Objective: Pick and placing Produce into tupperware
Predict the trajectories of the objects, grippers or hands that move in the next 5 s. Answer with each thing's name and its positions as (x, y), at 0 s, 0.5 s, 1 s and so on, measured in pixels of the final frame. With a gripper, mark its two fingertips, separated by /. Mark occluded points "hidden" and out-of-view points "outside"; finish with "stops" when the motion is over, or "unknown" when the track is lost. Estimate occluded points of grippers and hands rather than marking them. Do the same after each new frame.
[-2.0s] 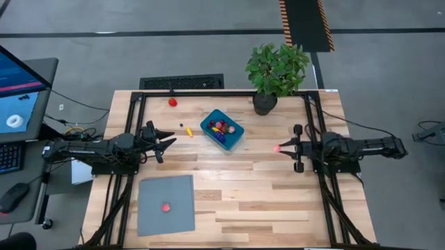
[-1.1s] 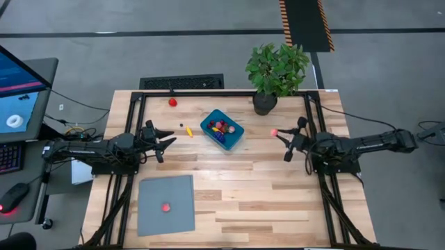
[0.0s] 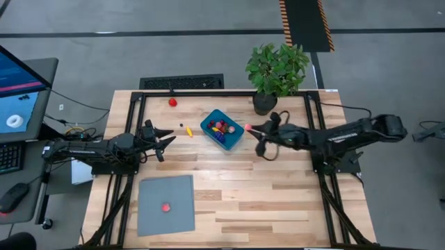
pink toy peach: (248, 127) (227, 122) (225, 126) (226, 129) (229, 139) stops
robot's left gripper: (174, 132)/(176, 137) (174, 132)/(176, 136) (174, 131)/(176, 136) (174, 131)/(176, 136) (176, 137)/(177, 142) (177, 140)/(177, 146) (177, 142)/(177, 148) (177, 146)/(177, 152) (178, 153)/(177, 159) (179, 171)/(177, 177) (171, 188)/(170, 194)
robot's right gripper: (249, 131)/(251, 127) (229, 126)/(231, 123) (225, 128)/(227, 125) (222, 135)/(227, 127) (218, 149)/(219, 137) (244, 156)/(243, 143) (268, 163)/(265, 148) (273, 164)/(270, 150) stops

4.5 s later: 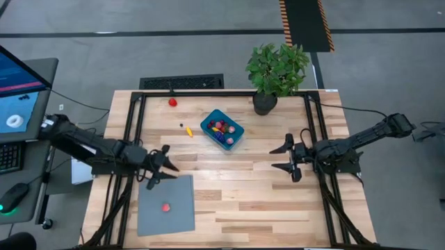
pink toy peach: (165, 207) (165, 207) (165, 207) (165, 207) hidden hidden (181, 181) (174, 161) (162, 133) (155, 132) (158, 139)
gray square mat: (166, 206) (166, 206) (166, 206) (167, 206) (169, 206) (171, 206) (188, 196) (195, 192) stops
robot's left gripper: (179, 171)/(177, 177) (171, 188)/(170, 194) (168, 199)/(168, 206) (164, 204)/(166, 211) (164, 208)/(165, 215) (169, 203)/(171, 210) (182, 193)/(182, 198) (179, 155)/(180, 160) (163, 129)/(165, 133) (158, 133)/(158, 138) (161, 135)/(160, 138)

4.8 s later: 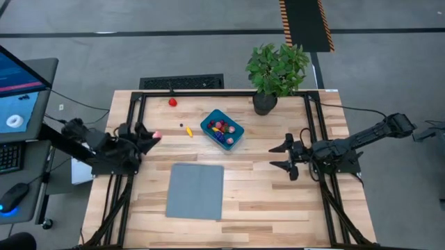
pink toy peach: (157, 135) (159, 144) (160, 139) (157, 133) (165, 130) (186, 129) (207, 123) (215, 122) (218, 122) (222, 122) (223, 122)
robot's left gripper: (160, 134)/(160, 138) (163, 143)/(162, 147) (165, 141)/(167, 146) (156, 133)/(158, 138) (166, 126)/(167, 129) (188, 128)/(189, 131) (209, 118)/(211, 121) (216, 120)/(218, 123) (218, 119)/(221, 127) (204, 116)/(205, 127) (178, 112)/(185, 119)

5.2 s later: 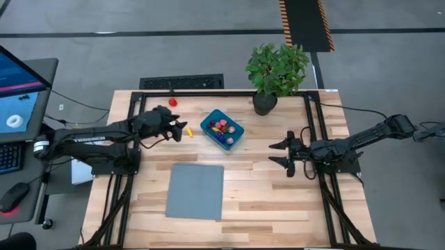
yellow toy banana: (189, 132) hidden hidden hidden hidden hidden (183, 131) (182, 127) (181, 122) (178, 117) (186, 130)
robot's left gripper: (180, 115)/(187, 121) (184, 123)/(192, 127) (186, 126)/(195, 128) (186, 131)/(195, 133) (187, 132)/(191, 134) (186, 137)/(187, 137) (181, 134)/(183, 134) (181, 131)/(182, 133) (178, 124)/(179, 125) (172, 116)/(173, 117) (181, 125)/(182, 127)

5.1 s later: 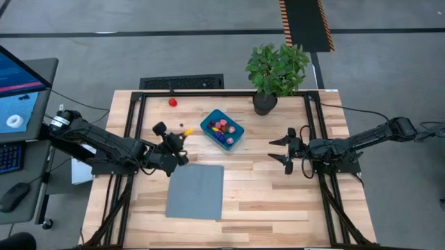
yellow toy banana: (188, 132) (200, 149) (208, 162) (208, 166) (210, 137) (207, 115) (214, 119) stops
robot's left gripper: (185, 132)/(186, 133) (198, 151)/(198, 152) (207, 165)/(207, 167) (208, 168)/(207, 170) (208, 135)/(208, 137) (203, 113)/(204, 114) (212, 118)/(213, 120) (214, 120)/(215, 122) (211, 115)/(215, 121) (214, 107)/(218, 113) (196, 104)/(201, 109)

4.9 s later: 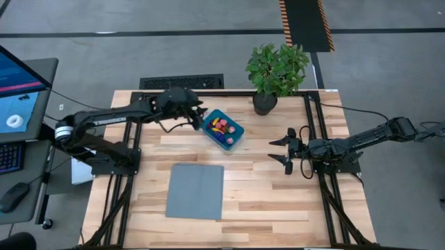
robot's left gripper: (204, 103)/(207, 108) (183, 108)/(188, 113) (174, 115)/(179, 119) (178, 119)/(183, 122) (177, 120)/(182, 123) (178, 122)/(182, 125) (180, 122)/(185, 126) (180, 125)/(184, 127) (182, 123)/(184, 125) (186, 119)/(188, 120) (186, 126)/(187, 129)

